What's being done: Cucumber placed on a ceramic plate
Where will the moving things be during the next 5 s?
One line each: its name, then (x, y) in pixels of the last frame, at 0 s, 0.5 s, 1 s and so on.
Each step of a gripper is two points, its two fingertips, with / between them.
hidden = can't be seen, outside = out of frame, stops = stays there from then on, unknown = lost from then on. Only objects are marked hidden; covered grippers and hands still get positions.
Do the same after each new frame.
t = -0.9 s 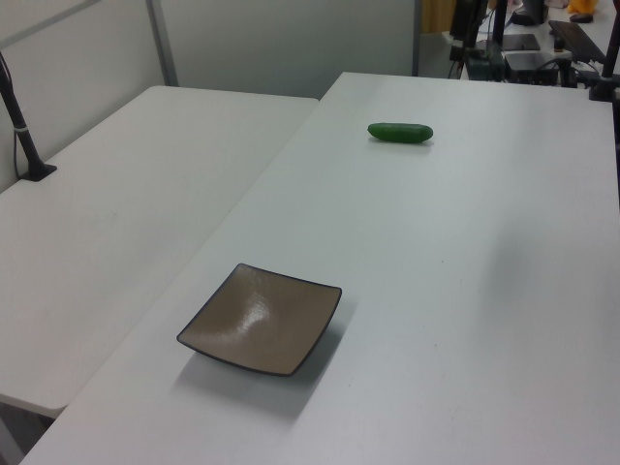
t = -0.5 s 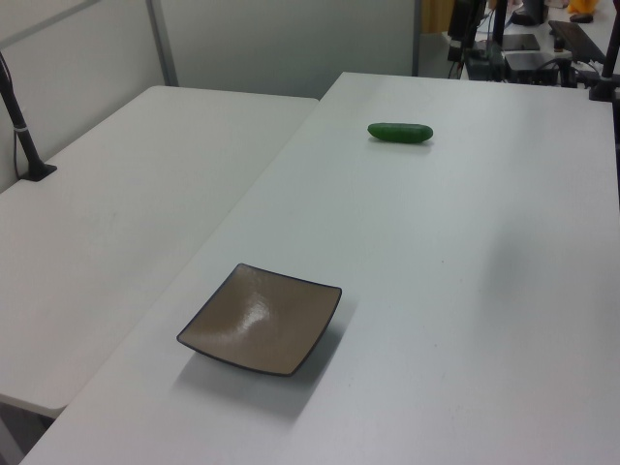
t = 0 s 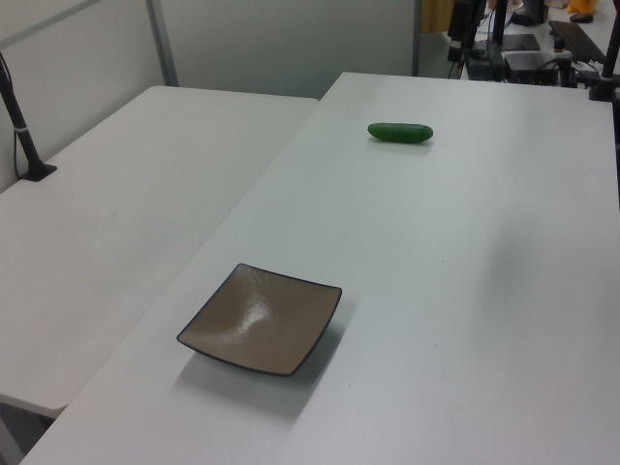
green cucumber: (400, 133) (400, 133) (400, 133) (400, 133) (400, 133) (400, 133) (400, 133) (400, 133) (399, 135) (397, 121) (408, 89)
gripper: (466, 49)/(454, 62) (463, 63)/(451, 77) (442, 73)/(430, 88) (428, 74)/(416, 89) (421, 67)/(408, 84) (414, 88)/(402, 105) (409, 107)/(398, 125) (406, 123)/(396, 141) (402, 131)/(398, 140) (401, 124)/(397, 133) (411, 87)/(407, 96)

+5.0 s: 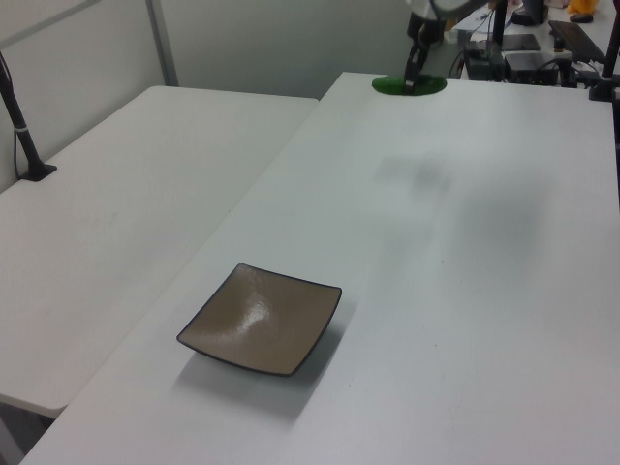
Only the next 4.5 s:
green cucumber: (409, 85) (413, 88) (391, 116) (332, 177) (279, 249) (265, 304) (263, 316) stops
gripper: (413, 84)/(409, 93) (428, 76)/(426, 84) (404, 113)/(400, 121) (329, 179)/(320, 187) (282, 252)/(272, 259) (270, 302)/(259, 310) (273, 283)/(250, 298) (318, 170)/(292, 178) (456, 79)/(428, 91) (493, 70)/(475, 85)

